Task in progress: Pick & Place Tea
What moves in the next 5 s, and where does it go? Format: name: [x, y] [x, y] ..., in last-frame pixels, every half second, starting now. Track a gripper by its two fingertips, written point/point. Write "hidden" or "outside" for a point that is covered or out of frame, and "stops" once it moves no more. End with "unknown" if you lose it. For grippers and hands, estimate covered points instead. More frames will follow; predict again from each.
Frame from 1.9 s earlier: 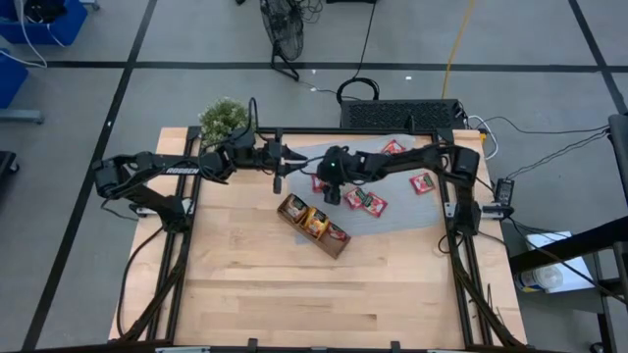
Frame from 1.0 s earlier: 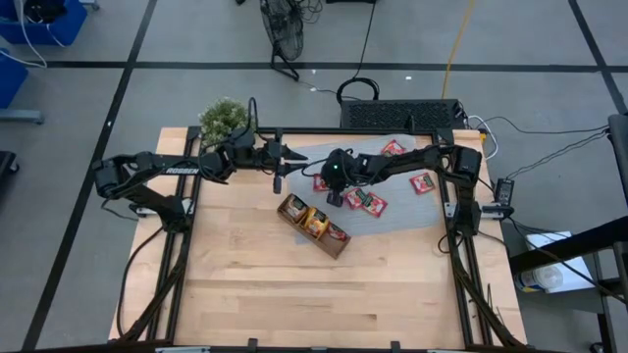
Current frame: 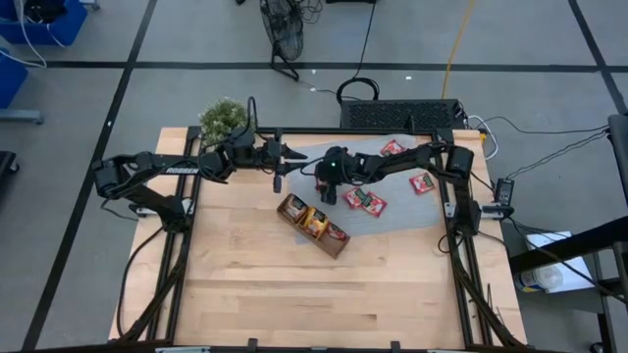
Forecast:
red tea packet: [325, 182] [325, 182] [327, 185] [329, 187] [331, 189] [329, 191] [328, 195] [326, 195] [326, 190] [327, 186] [327, 181]
robot's left gripper: [309, 159]/[309, 164] [309, 159]/[309, 165] [310, 158]/[310, 164] [314, 165]/[314, 170] [323, 183]/[323, 190] [337, 181]/[337, 194] [337, 185]/[337, 185] [331, 169]/[331, 169] [329, 180]/[329, 184] [332, 182]/[332, 190] [332, 189]/[332, 190]
robot's right gripper: [320, 187]/[322, 173] [322, 183]/[322, 182] [323, 170]/[323, 169] [325, 190]/[325, 190] [322, 190]/[322, 189] [321, 191]/[321, 190] [318, 200]/[318, 199] [318, 204]/[318, 202] [319, 195]/[319, 194] stops

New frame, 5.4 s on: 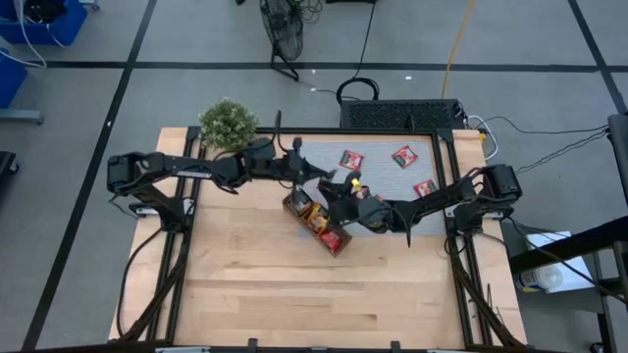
red tea packet: [328, 177] [317, 159] [314, 155] [311, 156] [310, 159] stops
robot's left gripper: [327, 171]/[327, 171] [317, 155]/[317, 155] [316, 151]/[316, 151] [312, 150]/[312, 150] [312, 154]/[312, 154] stops
robot's right gripper: [319, 190]/[321, 186] [325, 208]/[326, 204] [321, 244]/[321, 244] [315, 256]/[315, 256] [324, 243]/[324, 243] [331, 231]/[331, 231] [326, 241]/[326, 241] [327, 242]/[327, 242] [331, 234]/[331, 234] [335, 220]/[335, 220] [338, 206]/[338, 206]

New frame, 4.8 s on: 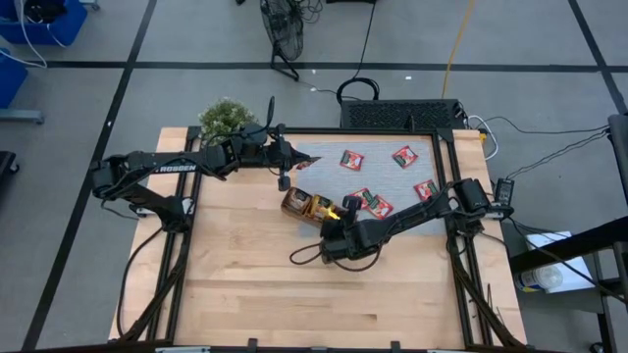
red tea packet: [307, 163] [307, 163] [307, 171] [306, 179] [306, 184] [305, 184] [305, 185] [307, 186] [315, 188] [337, 205] hidden
robot's left gripper: [311, 158]/[311, 158] [311, 158]/[311, 158] [312, 168]/[312, 168] [311, 176]/[311, 176] [311, 181]/[311, 181] [311, 181]/[311, 181] [311, 182]/[311, 182] [310, 183]/[310, 183] [312, 179]/[312, 181] [312, 155]/[312, 160] [311, 156]/[311, 161]
robot's right gripper: [337, 211]/[337, 211] [339, 200]/[339, 200] [346, 179]/[346, 178] [342, 179]/[343, 178] [324, 180]/[328, 170] [318, 185]/[322, 174] [312, 186]/[314, 177] [312, 182]/[314, 177] [319, 182]/[319, 182] [335, 211]/[335, 211] [341, 216]/[341, 216]

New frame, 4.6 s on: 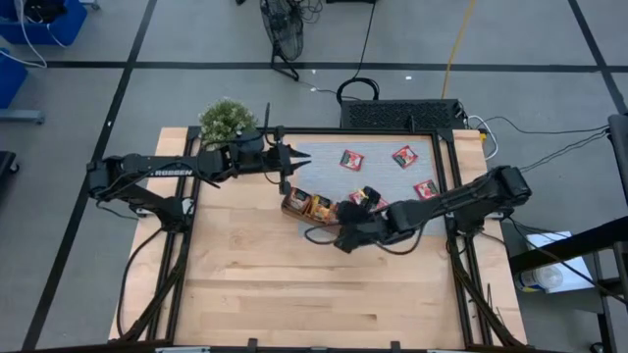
robot's right gripper: [340, 212]/[340, 212] [342, 216]/[342, 216] [347, 214]/[347, 214] [353, 214]/[353, 214] [348, 214]/[348, 214] [340, 210]/[341, 208] [332, 209]/[334, 206] [336, 226]/[336, 226] [339, 223]/[339, 223] [338, 219]/[338, 219] [357, 175]/[357, 175]

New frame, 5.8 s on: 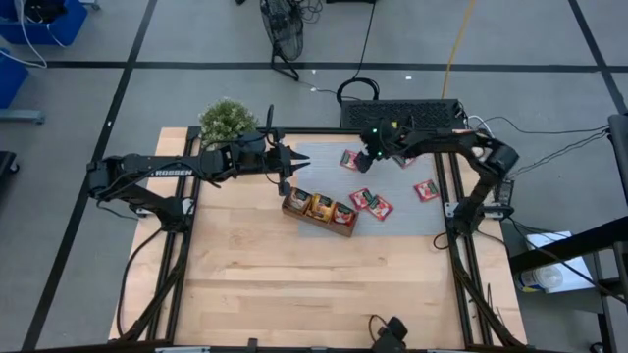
red tea packet: [351, 160] [352, 159] [352, 160] [347, 167] [340, 184] [334, 180] [327, 169] [326, 172] [324, 170] [326, 179] [334, 207]
robot's left gripper: [310, 158]/[311, 162] [311, 158]/[311, 162] [311, 158]/[311, 162] [311, 158]/[311, 162] [311, 158]/[311, 162] [315, 152]/[316, 156] [320, 160]/[322, 172] [320, 159]/[323, 174] [323, 168]/[323, 169] [317, 193]/[317, 193] [333, 215]/[333, 215]
robot's right gripper: [355, 157]/[363, 148] [356, 164]/[363, 155] [357, 162]/[359, 159] [349, 155]/[349, 155] [345, 183]/[345, 183] [345, 182]/[345, 182] [335, 168]/[335, 168] [334, 170]/[334, 170] [331, 176]/[331, 176] [354, 170]/[356, 169] [366, 170]/[367, 169]

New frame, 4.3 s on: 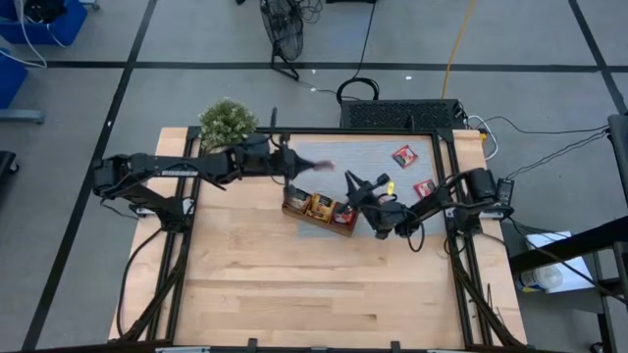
red tea packet: [323, 166] [332, 200] [334, 209] [335, 212] [339, 212] [342, 209] [342, 210] [342, 213] [342, 216] stops
robot's left gripper: [317, 164]/[317, 164] [325, 208]/[325, 208] [337, 219]/[337, 219] [339, 214]/[339, 214] [341, 212]/[340, 213] [344, 201]/[341, 209] [344, 199]/[341, 210] [341, 198]/[338, 207] [333, 219]/[333, 219] [333, 225]/[333, 225] [337, 226]/[337, 226]
robot's right gripper: [345, 172]/[346, 171] [364, 169]/[366, 168] [367, 174]/[368, 173] [367, 175]/[368, 174] [366, 175]/[368, 174] [366, 176]/[367, 175] [366, 176]/[367, 175] [366, 176]/[367, 175] [366, 176]/[367, 175] [373, 173]/[374, 172] [377, 186]/[379, 185]

